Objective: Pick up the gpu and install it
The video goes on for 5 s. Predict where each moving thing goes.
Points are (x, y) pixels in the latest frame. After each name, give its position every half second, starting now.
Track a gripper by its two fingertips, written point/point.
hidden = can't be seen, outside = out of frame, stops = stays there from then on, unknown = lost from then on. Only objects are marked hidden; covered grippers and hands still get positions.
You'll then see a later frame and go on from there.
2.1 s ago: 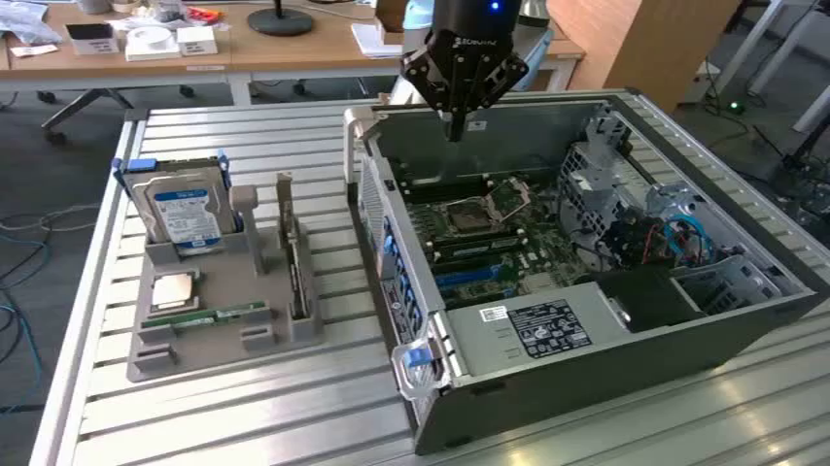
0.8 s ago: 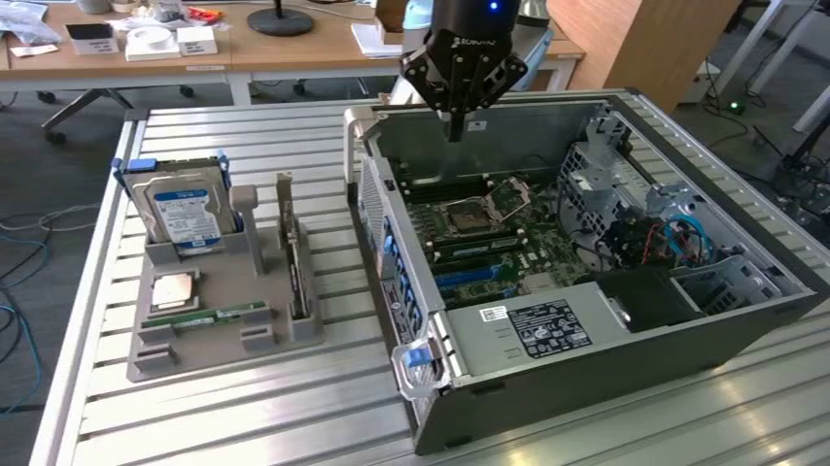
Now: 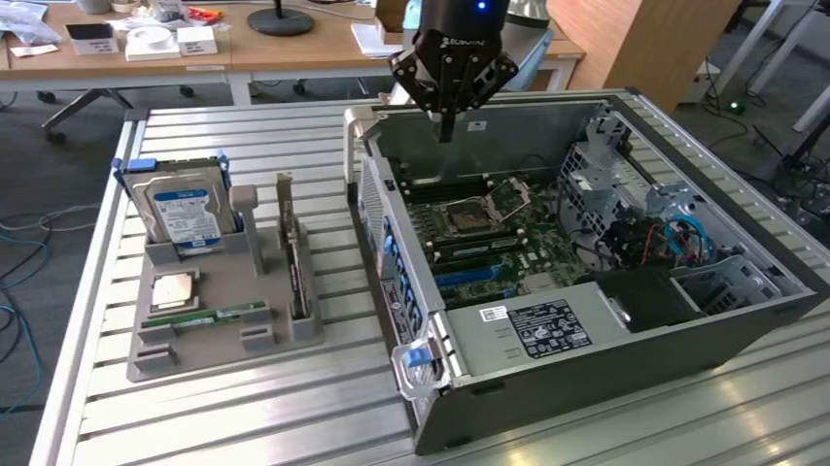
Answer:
gripper: (443, 137)/(442, 137) (436, 138)/(436, 138) (430, 138)/(430, 138) (425, 139)/(424, 139) (420, 139)/(420, 139) (417, 139)/(416, 139) (412, 140)/(412, 140) (407, 140)/(406, 140) (400, 141)/(400, 141) (394, 141)/(394, 141) (387, 142)/(387, 142)

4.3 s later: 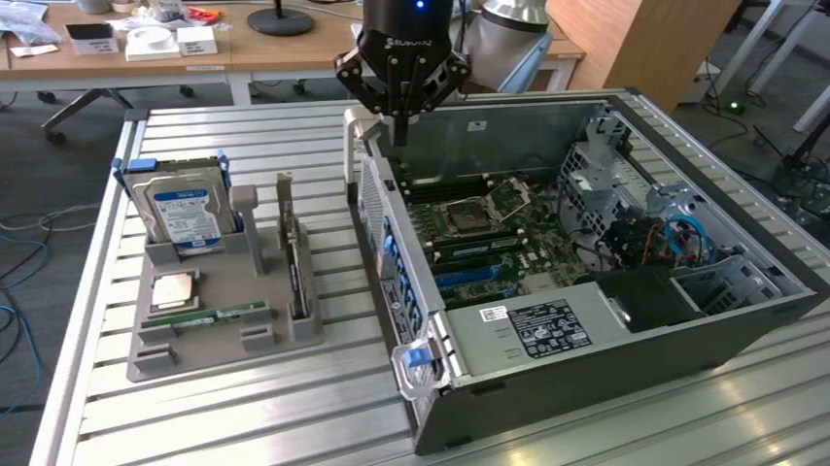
gripper: (397, 141)/(396, 141) (390, 141)/(390, 141) (383, 142)/(383, 142) (376, 143)/(376, 143) (369, 143)/(369, 143) (361, 144)/(361, 144) (353, 145)/(352, 145) (343, 146)/(343, 146) (334, 146)/(333, 146) (324, 147)/(323, 147) (313, 148)/(312, 148)

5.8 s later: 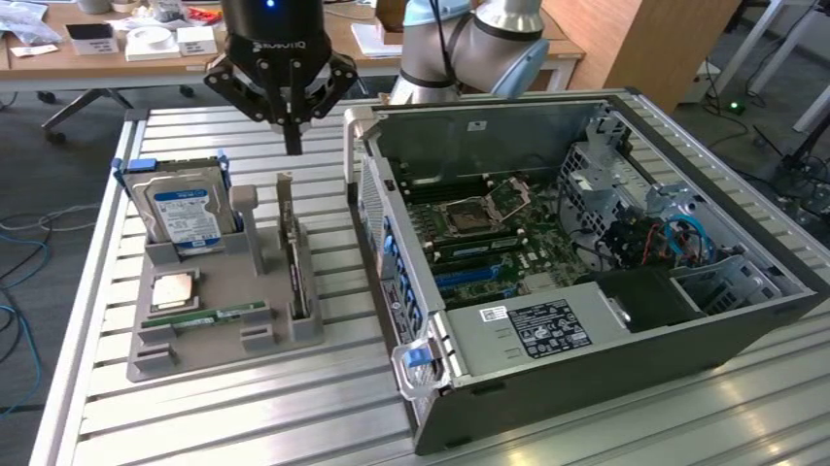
gripper: (295, 150)/(295, 150) (286, 151)/(286, 151) (280, 152)/(280, 152) (276, 152)/(276, 152) (274, 152)/(273, 152) stops

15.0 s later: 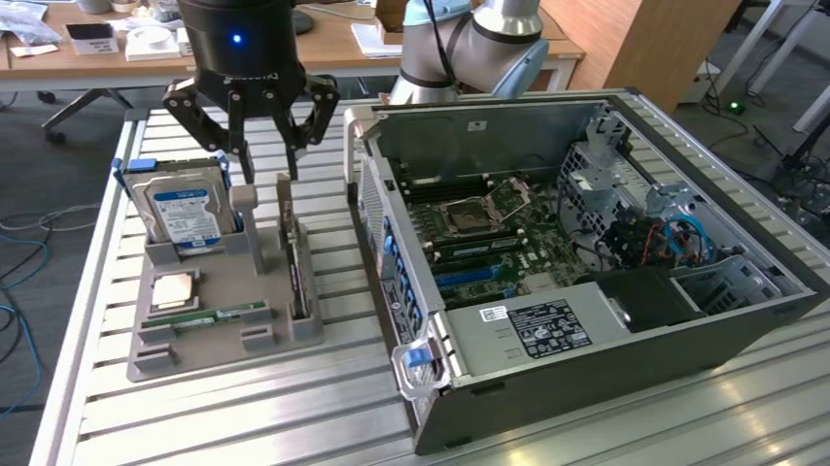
gripper: (292, 175)/(252, 178) (292, 177)/(253, 180) (293, 181)/(254, 184) (293, 184)/(254, 187) (293, 186)/(255, 189) (293, 188)/(255, 190) (294, 189)/(255, 191) (294, 189)/(255, 192) stops

